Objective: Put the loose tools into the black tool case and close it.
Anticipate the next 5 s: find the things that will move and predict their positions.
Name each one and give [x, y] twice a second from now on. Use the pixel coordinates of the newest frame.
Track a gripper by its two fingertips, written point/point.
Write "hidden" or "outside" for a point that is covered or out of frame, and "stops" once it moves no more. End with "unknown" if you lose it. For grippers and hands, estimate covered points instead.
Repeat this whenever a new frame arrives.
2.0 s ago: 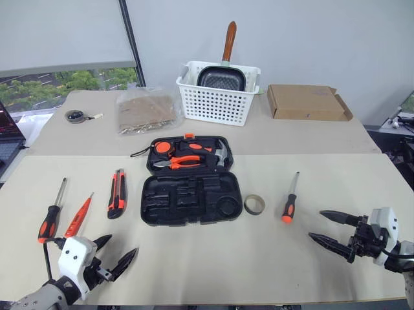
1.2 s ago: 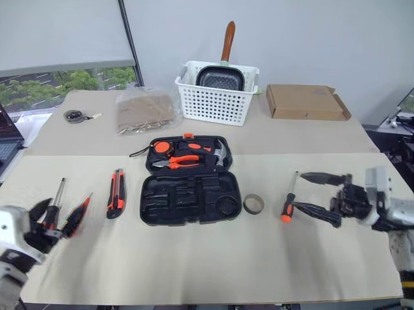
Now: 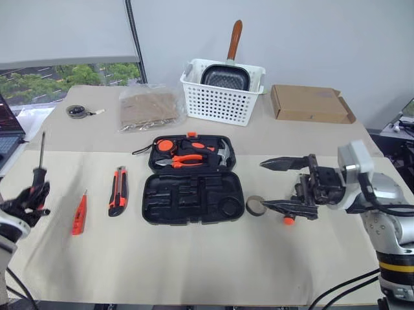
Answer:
black and orange screwdriver: [39, 176] [145, 180] [174, 183] [177, 180] [176, 180] [177, 179] [180, 179] [181, 179] [181, 180] [180, 180] [178, 180]
left gripper: [32, 187]/[48, 183] [133, 180]/[136, 188] [163, 181]/[163, 190] [167, 170]/[168, 182] [167, 138]/[174, 162] [175, 165]/[178, 173] [181, 175]/[182, 179] [182, 175]/[184, 179] [182, 176]/[184, 179] [184, 179]/[186, 184] [190, 184]/[190, 199]
right gripper: [259, 164]/[261, 203] [285, 167]/[278, 200] [294, 169]/[284, 202] [296, 173]/[285, 206] [296, 174]/[284, 207] [292, 173]/[281, 206] [292, 174]/[280, 206] [295, 176]/[281, 205] [301, 175]/[284, 200] [304, 193]/[281, 198] [299, 199]/[285, 202]

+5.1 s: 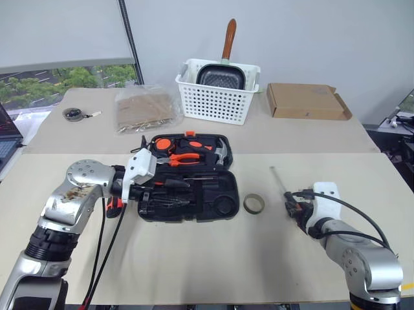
black and orange screwdriver: [287, 193] [252, 175] [219, 168] [203, 182] [196, 187] stops
orange voltage tester pen: hidden hidden [68, 223] [68, 223] [68, 223] [68, 223] [68, 223] [68, 223] [68, 222] [69, 221] [67, 204]
orange and black utility knife: [116, 194] [111, 196] [107, 197] [107, 196] stops
left gripper: [191, 185]/[190, 203] [169, 175]/[174, 200] [144, 172]/[157, 198] [127, 181]/[145, 206] [120, 185]/[139, 209] [119, 185]/[138, 209] [119, 185]/[138, 209] [117, 186]/[136, 209] [95, 189]/[119, 205] [63, 197]/[94, 204] [60, 194]/[83, 198]
right gripper: [298, 199]/[287, 203] [262, 178]/[254, 185] [228, 165]/[224, 177] [209, 171]/[211, 188] [198, 168]/[200, 191] [194, 171]/[195, 186] [192, 175]/[191, 183] [193, 180]/[193, 184] [198, 171]/[198, 177] [205, 159]/[205, 172] [211, 153]/[211, 174]

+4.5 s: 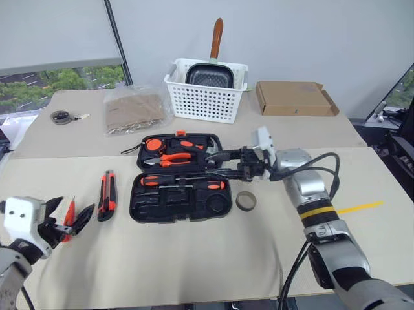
orange voltage tester pen: [69, 221] [67, 204] [64, 186] [133, 171] [157, 192] stops
left gripper: [63, 197]/[94, 204] [60, 194]/[83, 198] [57, 191]/[72, 191] [123, 172]/[131, 179] [152, 187]/[151, 198] [157, 187]/[157, 197] [157, 184]/[157, 200] [159, 174]/[159, 196] [160, 174]/[160, 187] [161, 185]/[161, 188] [138, 176]/[147, 180]
right gripper: [205, 159]/[205, 172] [211, 153]/[211, 174] [216, 147]/[217, 176] [232, 153]/[232, 185] [238, 155]/[237, 187] [239, 154]/[237, 186] [238, 154]/[236, 186] [238, 155]/[236, 187] [237, 156]/[235, 187] stops

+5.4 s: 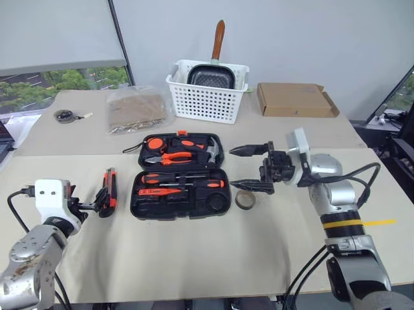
orange and black utility knife: [109, 193] [101, 191] [108, 191] [150, 201] [168, 206] [170, 207] [169, 207] [170, 206] [166, 207] stops
left gripper: [75, 186]/[107, 188] [92, 197]/[110, 195] [100, 194]/[113, 198] [141, 197]/[144, 211] [160, 197]/[158, 216] [167, 179]/[162, 209] [195, 189]/[195, 192] [197, 194]/[196, 197] [190, 197]/[190, 201] [189, 190]/[188, 193] [183, 198]/[182, 201]
right gripper: [228, 152]/[229, 183] [227, 153]/[229, 184] [230, 152]/[230, 183] [235, 152]/[234, 183] [239, 150]/[237, 182] [239, 152]/[237, 183] [238, 150]/[235, 181] [239, 150]/[235, 181] [240, 152]/[236, 183] [240, 153]/[237, 184] [241, 156]/[239, 187]

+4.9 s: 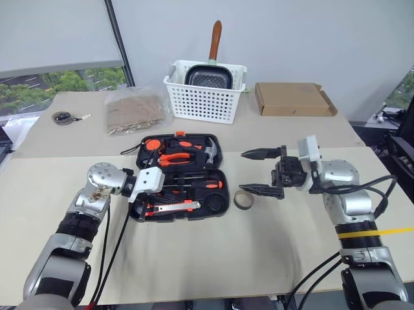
black and orange screwdriver: [168, 178] [168, 178] [168, 178] [168, 178] [168, 178] [168, 178] [168, 178] [167, 178] [164, 179] [161, 180] [160, 180]
black and orange screwdriver: [193, 184] [193, 184] [193, 184] [193, 184] [193, 184] [193, 184] [193, 184] [192, 184] [189, 184] [187, 185] [185, 185]
orange voltage tester pen: hidden [158, 192] [158, 192] [158, 192] [158, 192] [158, 192] [158, 192] [156, 193] [154, 194] [151, 195] [149, 195]
orange and black utility knife: [167, 207] [167, 207] [167, 207] [167, 207] [167, 207] [167, 207] [166, 207] [165, 207] [162, 208] [160, 209] [158, 209]
roll of black tape: [244, 200] [244, 200] [244, 200] [244, 200] [239, 199] [217, 193] [214, 200] [213, 202] [211, 203] [209, 203] [206, 203]
black tool case: [179, 178] [179, 178] [179, 178] [179, 178] [179, 178] [179, 178] [179, 178] [177, 178] [174, 179] [172, 179] [170, 180]
left gripper: [184, 198]/[183, 201] [177, 197]/[177, 201] [179, 192]/[179, 207] [168, 190]/[172, 220] [165, 191]/[167, 227] [163, 193]/[166, 228] [161, 195]/[165, 230] [156, 188]/[160, 221] [139, 166]/[143, 179] [133, 155]/[136, 158] [138, 156]/[141, 158]
right gripper: [241, 155]/[239, 186] [243, 159]/[241, 190] [242, 178]/[241, 208] [239, 192]/[238, 222] [237, 201]/[235, 206] [216, 198]/[215, 203] [213, 197]/[213, 215] [203, 173]/[207, 199] [205, 152]/[207, 164] [206, 148]/[206, 151] [212, 147]/[212, 150]

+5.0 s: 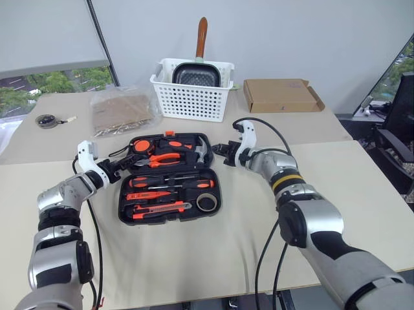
black and orange screwdriver: [160, 180] [160, 180] [158, 181] [160, 188] [164, 195] [165, 196] [167, 196] [174, 194] [180, 192] [178, 180] [177, 176]
black and orange screwdriver: [185, 185] [185, 185] [184, 186] [188, 192] [193, 198] [194, 199] [197, 198] [203, 194] [209, 191] [204, 185] [201, 183]
orange voltage tester pen: [149, 195] [149, 195] [148, 196] [152, 204] [156, 211] [157, 212] [161, 213] [169, 211] [177, 209] [169, 195] [166, 188]
orange and black utility knife: [158, 209] [158, 209] [156, 210] [161, 219] [166, 227] [168, 228] [173, 228] [182, 225] [191, 222] [180, 210] [172, 202]
roll of black tape: [206, 203] [206, 203] [205, 204] [212, 210] [218, 216] [219, 217] [223, 214] [231, 208] [238, 203] [228, 202] [222, 198]
black tool case: [170, 180] [170, 180] [169, 180] [173, 186] [177, 192] [178, 193] [181, 192] [185, 186] [189, 181] [188, 170] [185, 176]
left gripper: [138, 156]/[141, 158] [134, 150]/[137, 154] [130, 153]/[133, 156] [131, 160]/[134, 164] [133, 165]/[136, 169] [133, 166]/[136, 170] [133, 168]/[136, 171] [134, 165]/[136, 170] [135, 163]/[136, 168] [138, 148]/[140, 153] [134, 159]/[142, 165]
right gripper: [212, 147]/[212, 150] [212, 147]/[212, 150] [212, 148]/[212, 150] [212, 148]/[211, 151] [215, 153]/[215, 156] [214, 156]/[214, 160] [216, 155]/[216, 159] [220, 149]/[219, 153] [224, 143]/[223, 147] [232, 144]/[232, 148] [235, 157]/[232, 163]

